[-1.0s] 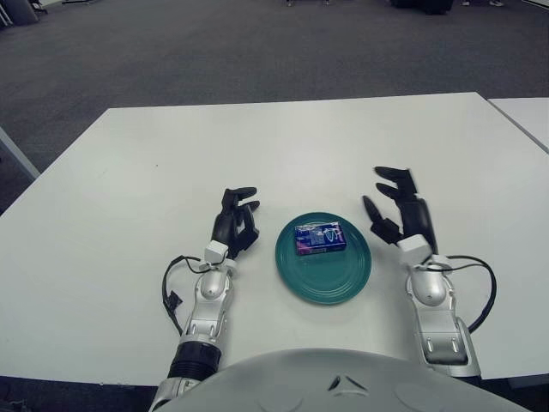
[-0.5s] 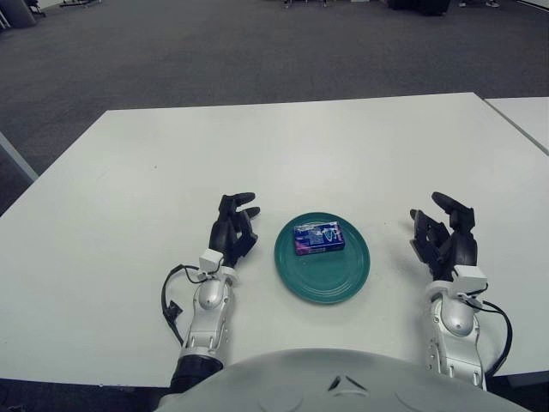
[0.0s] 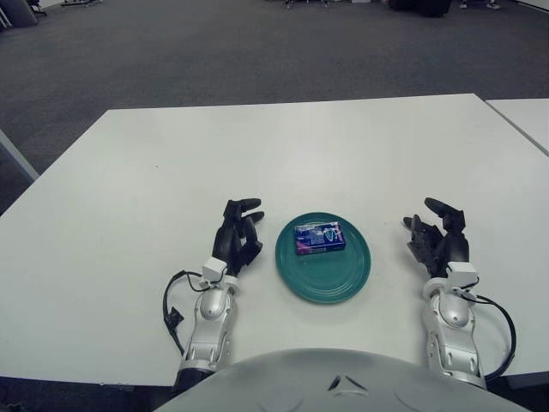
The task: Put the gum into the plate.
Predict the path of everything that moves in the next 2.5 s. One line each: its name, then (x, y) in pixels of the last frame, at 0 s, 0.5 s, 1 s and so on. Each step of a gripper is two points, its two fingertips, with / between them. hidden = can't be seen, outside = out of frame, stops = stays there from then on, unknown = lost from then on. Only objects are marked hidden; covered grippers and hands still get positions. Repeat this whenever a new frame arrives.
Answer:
right gripper: (416, 215)/(426, 200) (409, 211)/(419, 195) (406, 210)/(415, 194) (404, 210)/(412, 193) stops

